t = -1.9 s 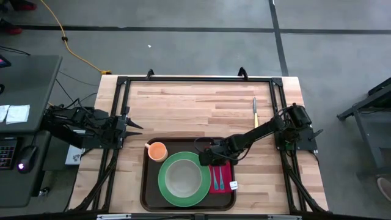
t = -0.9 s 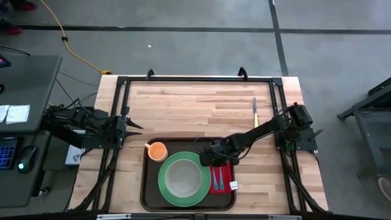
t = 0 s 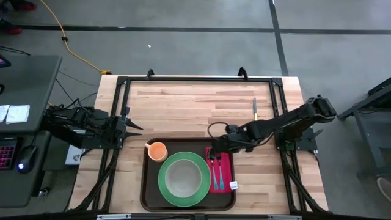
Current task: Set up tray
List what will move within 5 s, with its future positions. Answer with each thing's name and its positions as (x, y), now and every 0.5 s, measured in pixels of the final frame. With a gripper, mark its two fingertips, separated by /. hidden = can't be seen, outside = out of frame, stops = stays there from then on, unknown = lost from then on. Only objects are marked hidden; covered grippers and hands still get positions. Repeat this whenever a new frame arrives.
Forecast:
robot's right gripper: (222, 150)/(223, 150) (234, 139)/(235, 139) (235, 132)/(236, 131) (245, 126)/(246, 126) (254, 119)/(255, 119) (264, 110)/(265, 110) (269, 108)/(269, 108) (274, 119)/(275, 119) (263, 121)/(264, 122) (260, 118)/(262, 118) (260, 115)/(262, 115)

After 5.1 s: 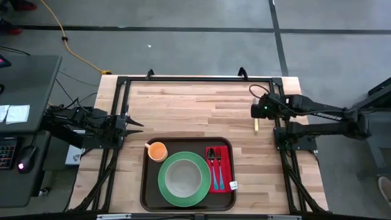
robot's right gripper: (259, 114)/(262, 114) (256, 109)/(261, 110) (254, 111)/(259, 111) (252, 108)/(257, 109) (252, 109)/(258, 110) stops

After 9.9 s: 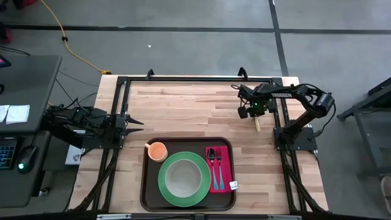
knife with cream handle: (255, 115) (255, 115) (255, 115) (255, 116) (255, 117) (255, 120) (254, 124) (254, 127) (254, 129) (250, 133) (246, 138)
robot's right gripper: (255, 117)/(256, 117) (255, 117)/(256, 117) (254, 117)/(255, 117) (253, 117)/(254, 117) (254, 118)/(254, 118) (254, 122)/(255, 121) (253, 125)/(254, 125) (253, 129)/(254, 129) (252, 131)/(253, 131) (249, 135)/(250, 135) (244, 141)/(245, 141)

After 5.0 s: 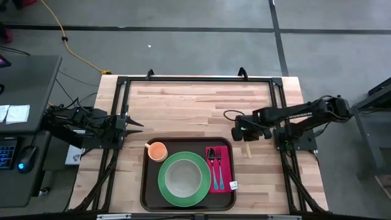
knife with cream handle: (246, 138) (241, 143) (237, 148) (233, 153) (227, 158) (225, 161) (226, 163) stops
robot's right gripper: (244, 141)/(245, 141) (240, 145)/(241, 145) (235, 151)/(236, 151) (231, 154)/(232, 154) (226, 157)/(227, 157) (225, 165)/(225, 165) (225, 167)/(226, 167) (225, 168)/(226, 168) (225, 167)/(227, 167) (224, 169)/(225, 169) (223, 171)/(224, 171)

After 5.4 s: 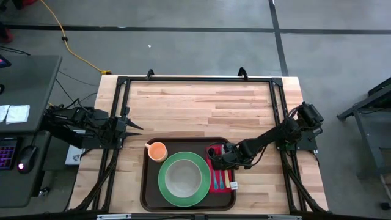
robot's right gripper: (224, 169)/(225, 169) (224, 169)/(225, 169) (223, 170)/(224, 170) (222, 170)/(225, 170) (223, 172)/(227, 172) (220, 161)/(223, 161) (228, 152)/(231, 152) (231, 142)/(234, 142) (235, 134)/(238, 132) (237, 124)/(239, 122) (244, 113)/(245, 111)

